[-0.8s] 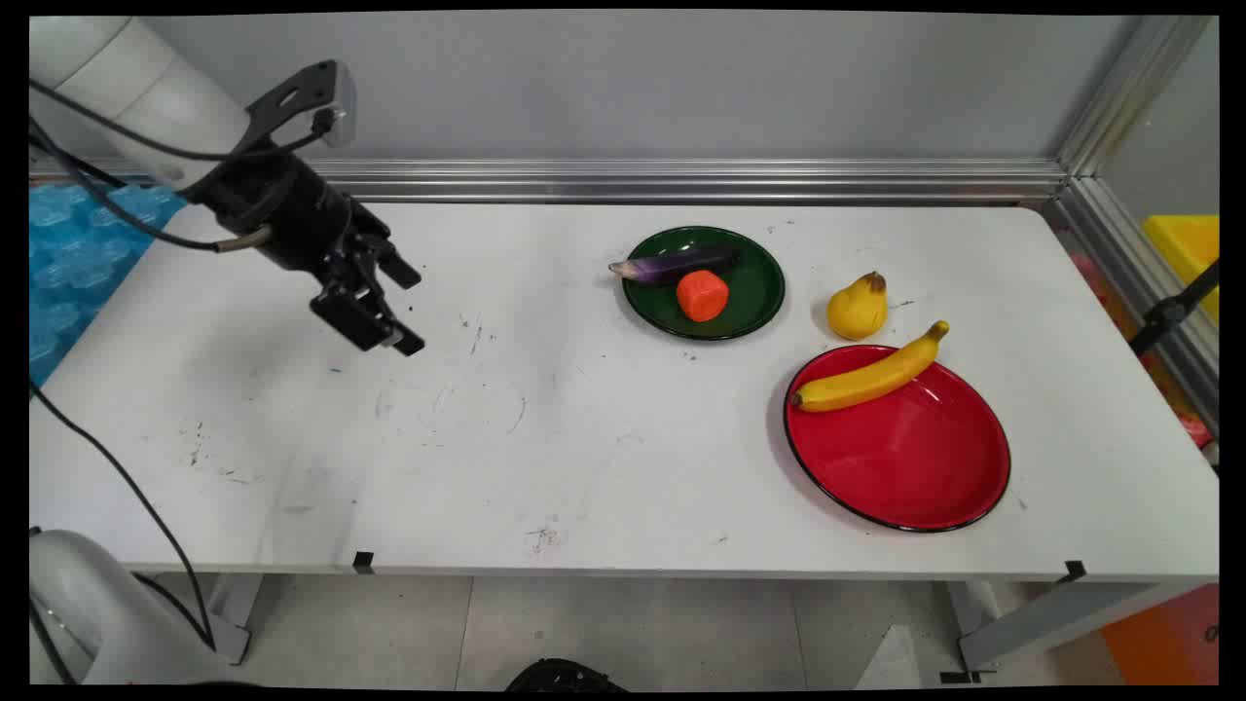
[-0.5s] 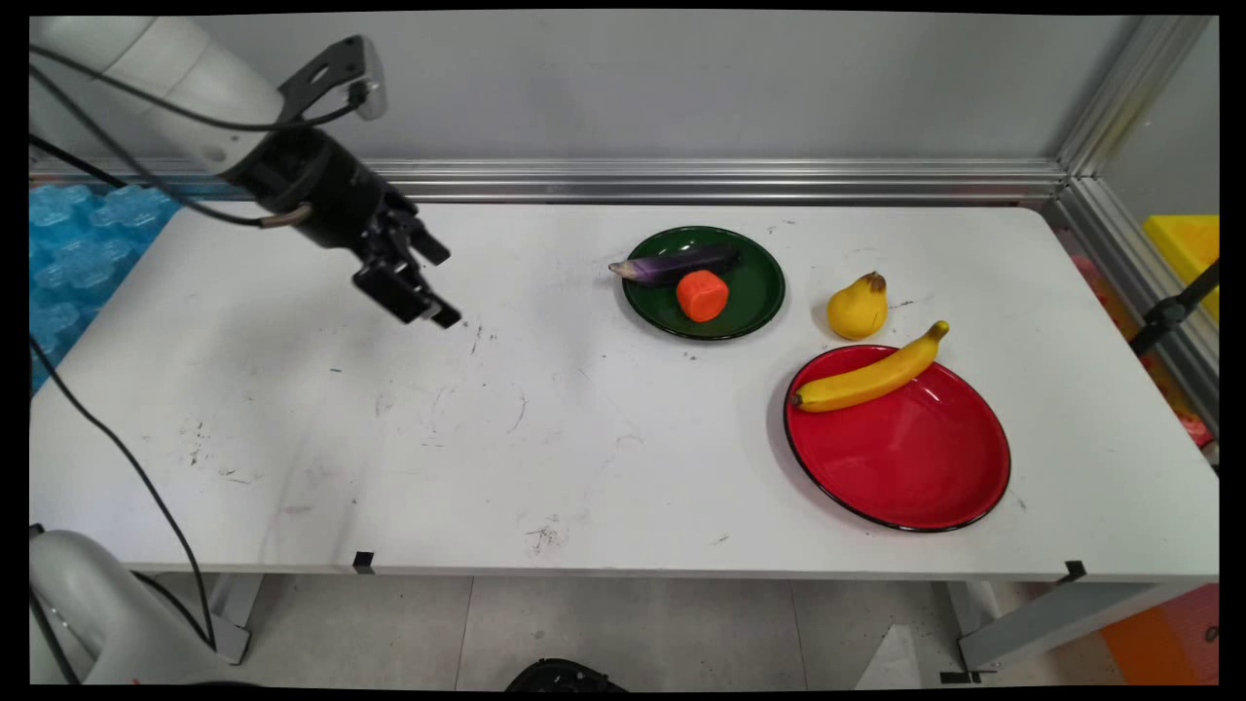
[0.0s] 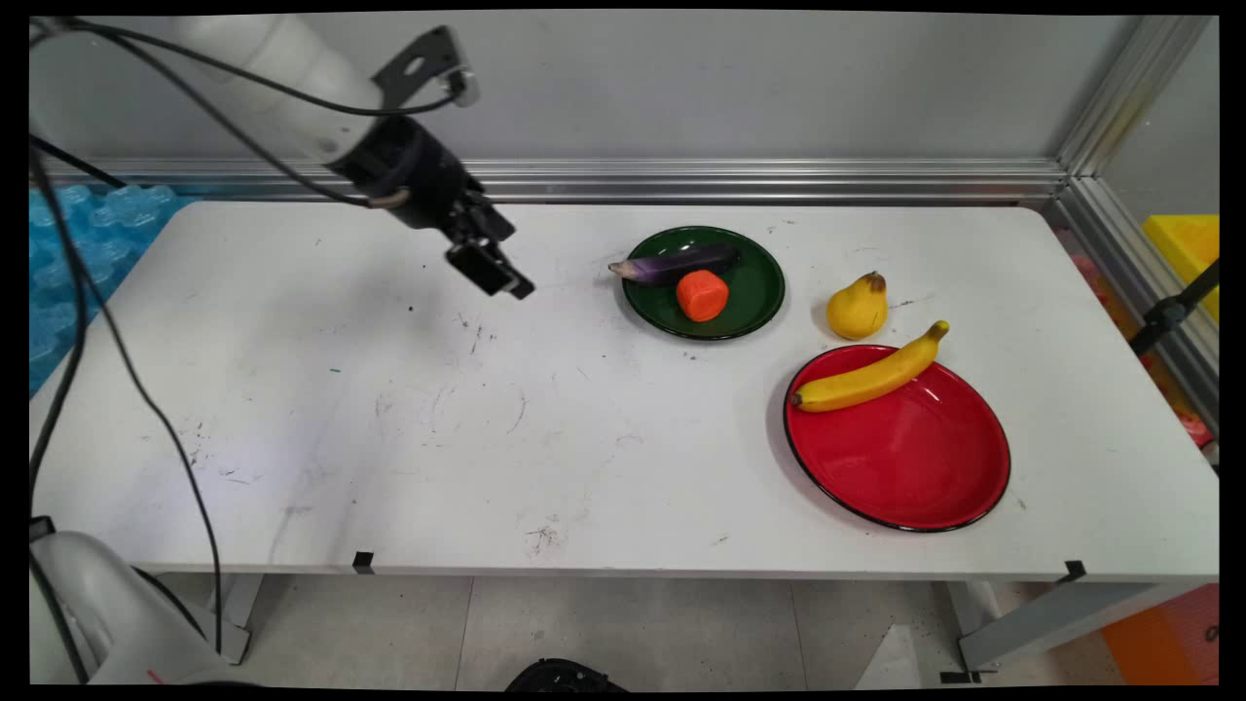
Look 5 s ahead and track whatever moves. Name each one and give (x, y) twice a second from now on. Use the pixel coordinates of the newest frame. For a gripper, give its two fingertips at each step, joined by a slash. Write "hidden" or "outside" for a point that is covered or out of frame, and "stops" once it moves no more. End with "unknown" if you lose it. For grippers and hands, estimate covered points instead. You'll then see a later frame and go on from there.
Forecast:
purple eggplant: (676, 263) (676, 263) (676, 263) (676, 263) (676, 263) (678, 261) (681, 248) (677, 241) (670, 277) (667, 312) (671, 349)
black robot gripper: (526, 292)/(506, 234) (587, 283)/(565, 228) (633, 279)/(610, 227) (657, 284)/(641, 235) (673, 290)/(664, 247) (678, 284)/(673, 251) (671, 264)/(670, 239) (663, 256)/(665, 232) (653, 289)/(659, 264) (649, 325)/(656, 297) (658, 365)/(663, 336)

